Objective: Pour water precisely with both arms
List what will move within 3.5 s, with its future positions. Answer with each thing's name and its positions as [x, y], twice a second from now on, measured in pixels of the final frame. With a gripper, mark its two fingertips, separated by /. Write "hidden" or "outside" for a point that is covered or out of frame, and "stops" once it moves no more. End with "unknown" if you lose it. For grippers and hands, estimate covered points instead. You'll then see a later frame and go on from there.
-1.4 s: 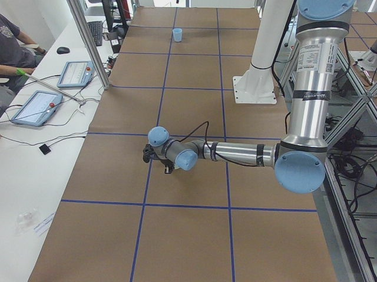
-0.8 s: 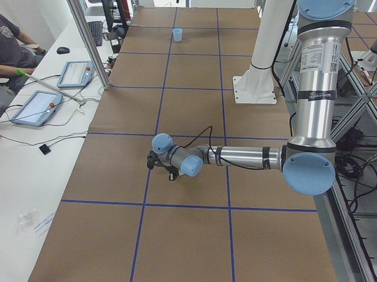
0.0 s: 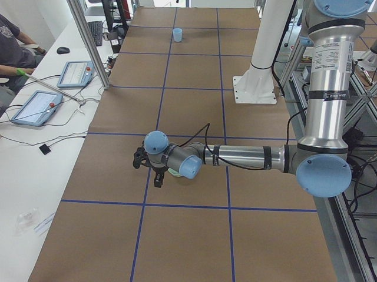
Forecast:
robot's left gripper: [161, 183]/[165, 165] [152, 193]/[158, 174] [151, 193]/[156, 172] [151, 187]/[156, 167] [153, 185]/[159, 165] [154, 189]/[160, 169] [160, 186]/[164, 166] [163, 185]/[168, 165]
robot's right gripper: [178, 3]/outside [178, 3]/outside [179, 3]/outside [180, 4]/outside [181, 5]/[180, 0] [181, 6]/[180, 1] [184, 7]/[183, 3] [185, 7]/[184, 3]

